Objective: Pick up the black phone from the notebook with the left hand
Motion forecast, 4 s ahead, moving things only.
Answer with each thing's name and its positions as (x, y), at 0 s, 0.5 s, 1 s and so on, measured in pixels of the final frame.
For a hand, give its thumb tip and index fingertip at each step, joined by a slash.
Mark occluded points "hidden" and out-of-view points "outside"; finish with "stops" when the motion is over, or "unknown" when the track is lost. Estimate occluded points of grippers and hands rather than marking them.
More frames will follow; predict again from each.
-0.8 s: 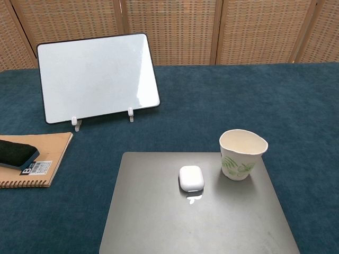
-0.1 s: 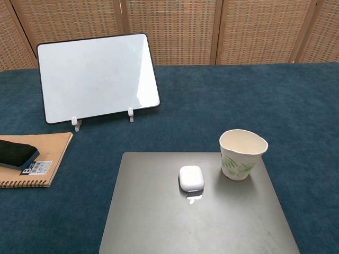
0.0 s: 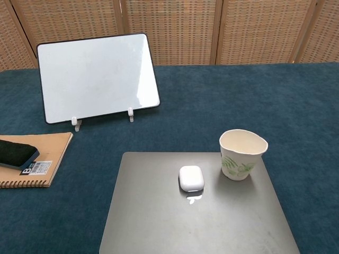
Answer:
black phone-like eraser with blue edge: (12, 154) (12, 154) (12, 154) (11, 153) (15, 116) (40, 73) (67, 58) (74, 66) (74, 69)
left robot hand: outside outside (1, 169)/(29, 136) (3, 168)/(23, 142) (12, 131)/(25, 106) (39, 88)/(50, 64) (66, 72)/(76, 50) (73, 78)/(82, 58) (72, 81)/(83, 62)

